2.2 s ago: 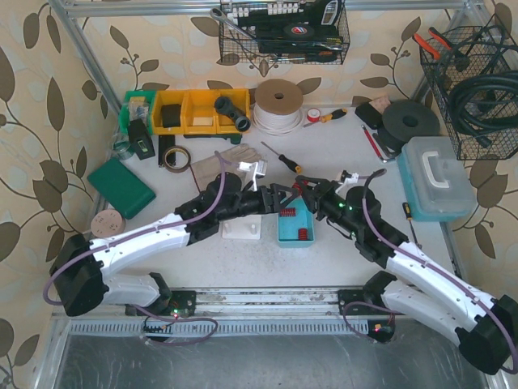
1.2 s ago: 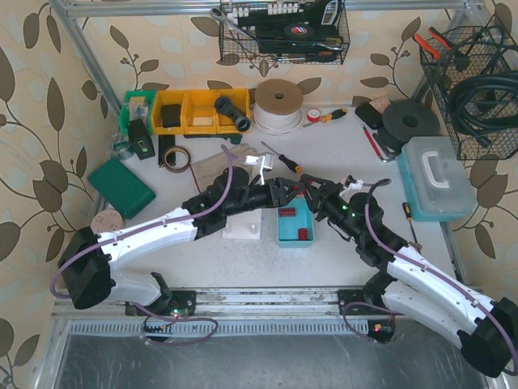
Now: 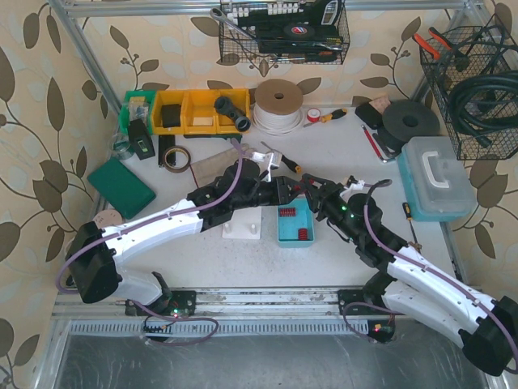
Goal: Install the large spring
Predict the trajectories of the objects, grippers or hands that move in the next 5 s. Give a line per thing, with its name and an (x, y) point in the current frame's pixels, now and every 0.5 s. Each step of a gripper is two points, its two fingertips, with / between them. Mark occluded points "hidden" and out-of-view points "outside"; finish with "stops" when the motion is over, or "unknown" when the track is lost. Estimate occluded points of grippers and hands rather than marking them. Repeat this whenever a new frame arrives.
large red spring: (300, 189) (301, 189) (300, 189) (276, 198) (247, 209) (218, 220) (222, 221) (226, 222) (227, 224) (228, 226) (231, 230)
robot's left gripper: (297, 188)/(304, 187) (297, 188)/(304, 187) (293, 191)/(301, 191) (262, 195)/(272, 194) (214, 210)/(224, 211) (213, 221)/(223, 223) (220, 221)/(230, 224) (221, 221)/(230, 223) (223, 223)/(232, 225) (224, 223)/(234, 226) (226, 226)/(236, 228)
robot's right gripper: (304, 177)/(303, 183) (305, 178)/(304, 184) (303, 178)/(304, 194) (305, 181)/(313, 198) (272, 200)/(291, 204) (278, 205)/(298, 208) (285, 203)/(310, 209) stops

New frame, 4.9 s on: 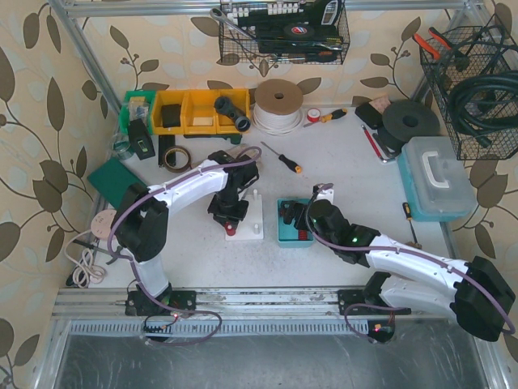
robot's left gripper: (226, 226)/(235, 229) (227, 227)/(236, 229) (223, 224)/(241, 228) (216, 210)/(237, 212) (222, 211)/(245, 211) (236, 205)/(257, 206) (235, 202)/(255, 202) (238, 200)/(257, 201) (231, 198)/(251, 200) (228, 195)/(248, 195) (229, 201)/(247, 200)
robot's right gripper: (283, 203)/(309, 208) (283, 203)/(309, 208) (282, 202)/(308, 207) (283, 204)/(309, 208) (280, 204)/(307, 209) (284, 201)/(307, 205) (283, 214)/(303, 215) (284, 227)/(304, 226) (291, 229)/(309, 226) (310, 215)/(329, 218) (306, 217)/(323, 218)

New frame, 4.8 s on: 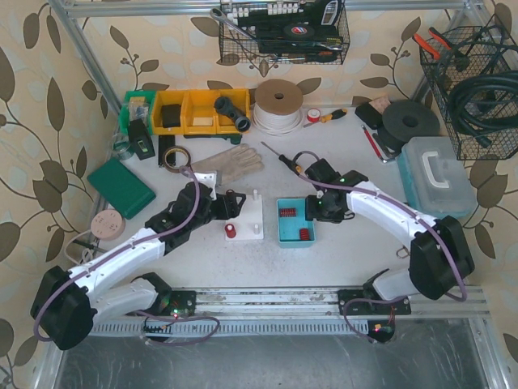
large red spring: (304, 234) (304, 233) (308, 224) (311, 214) stops
thin red spring: (287, 212) (288, 212) (288, 207) (288, 201) (288, 199) (290, 199) stops
teal plastic bin: (296, 223) (297, 222) (298, 215) (300, 209) (300, 207) (303, 205) stops
robot's right gripper: (307, 216)/(325, 218) (312, 214)/(314, 214) (312, 202)/(314, 202) (303, 195)/(317, 186) (301, 201)/(312, 198) (307, 210)/(318, 208) (306, 213)/(317, 210) (304, 211)/(314, 208) (305, 215)/(319, 210) (306, 214)/(314, 211) (306, 212)/(314, 210)

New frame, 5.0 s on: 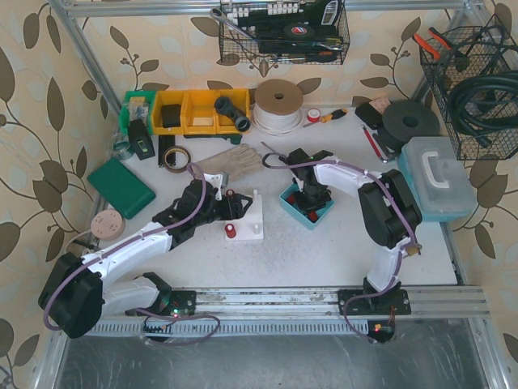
large red spring: (312, 215) (313, 197) (312, 179) (308, 176) (307, 179) (306, 178) (307, 177) (306, 179) (306, 180) (302, 188) (296, 198)
robot's left gripper: (234, 202)/(251, 200) (238, 204)/(255, 202) (271, 199)/(285, 202) (287, 195)/(302, 199) (295, 191)/(312, 195) (297, 182)/(315, 187) (300, 185)/(316, 190) (300, 184)/(314, 188) (303, 182)/(312, 184) (302, 183)/(310, 186) (286, 204)/(292, 210)
robot's right gripper: (306, 213)/(313, 210) (306, 192)/(314, 191) (308, 169)/(315, 172) (308, 163)/(313, 168) (308, 171)/(312, 176) (307, 169)/(311, 174) (307, 168)/(311, 173) (307, 169)/(311, 174) (308, 171)/(312, 176) (306, 170)/(314, 179) (296, 186)/(305, 194)

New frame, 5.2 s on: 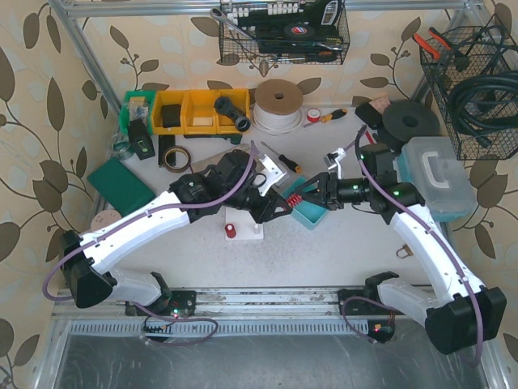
large red spring: (294, 200) (293, 201) (293, 201) (294, 200) (297, 194) (282, 192) hidden hidden hidden hidden hidden
robot's left gripper: (285, 204)/(291, 211) (285, 205)/(290, 212) (285, 205)/(291, 212) (286, 205)/(291, 212) (260, 197)/(278, 212) (215, 209)/(237, 214) (207, 217)/(229, 219) (198, 219)/(222, 218) stops
robot's right gripper: (296, 190)/(303, 197) (295, 196)/(299, 202) (293, 196)/(296, 203) (291, 199)/(293, 202) (294, 193)/(298, 195) (280, 189)/(287, 188) (256, 181)/(264, 177) (252, 184)/(259, 180) (250, 182)/(257, 179) (254, 189)/(261, 186) (258, 183)/(265, 180)

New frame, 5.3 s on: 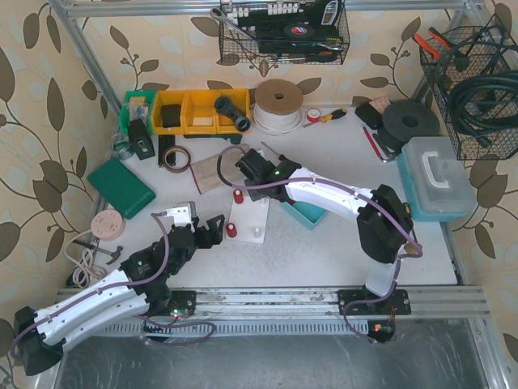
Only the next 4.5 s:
robot's left gripper: (197, 219)/(222, 217) (197, 219)/(222, 217) (197, 219)/(222, 217) (197, 218)/(222, 216) (197, 218)/(222, 216) (197, 218)/(222, 216) (197, 219)/(221, 217) (196, 219)/(221, 217) (199, 214)/(225, 213) (216, 207)/(243, 209)
robot's right gripper: (257, 185)/(265, 182) (257, 188)/(265, 185) (259, 193)/(267, 191) (260, 188)/(268, 185) (264, 192)/(272, 190) (264, 195)/(271, 193) (260, 200)/(267, 197) (249, 202)/(261, 196) (261, 178)/(277, 174) (295, 188)/(310, 191)

